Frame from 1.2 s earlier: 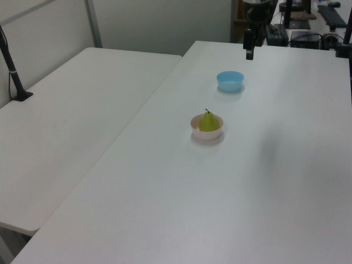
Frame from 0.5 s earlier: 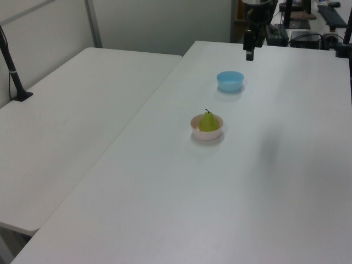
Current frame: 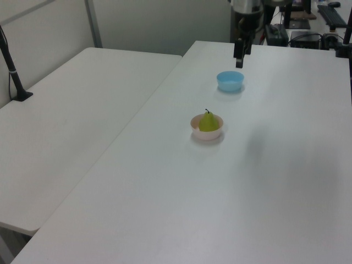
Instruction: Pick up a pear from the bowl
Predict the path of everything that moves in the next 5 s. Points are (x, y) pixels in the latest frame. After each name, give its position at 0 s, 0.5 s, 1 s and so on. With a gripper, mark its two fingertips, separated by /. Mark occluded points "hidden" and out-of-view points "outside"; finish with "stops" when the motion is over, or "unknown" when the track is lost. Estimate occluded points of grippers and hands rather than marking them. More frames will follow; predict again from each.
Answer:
green pear: (208, 123) (208, 123) (208, 123) (209, 123) (209, 124) (209, 122) (211, 104) (216, 91) (218, 93) (218, 100) (218, 100)
gripper: (248, 54)/(241, 66) (231, 80)/(226, 94) (217, 103)/(213, 118) (214, 111)/(210, 126) (209, 116)/(206, 130) (208, 118)/(206, 130) (212, 99)/(209, 111) (222, 82)/(218, 93) (220, 88)/(215, 99) (221, 92)/(217, 104) (226, 76)/(220, 89)

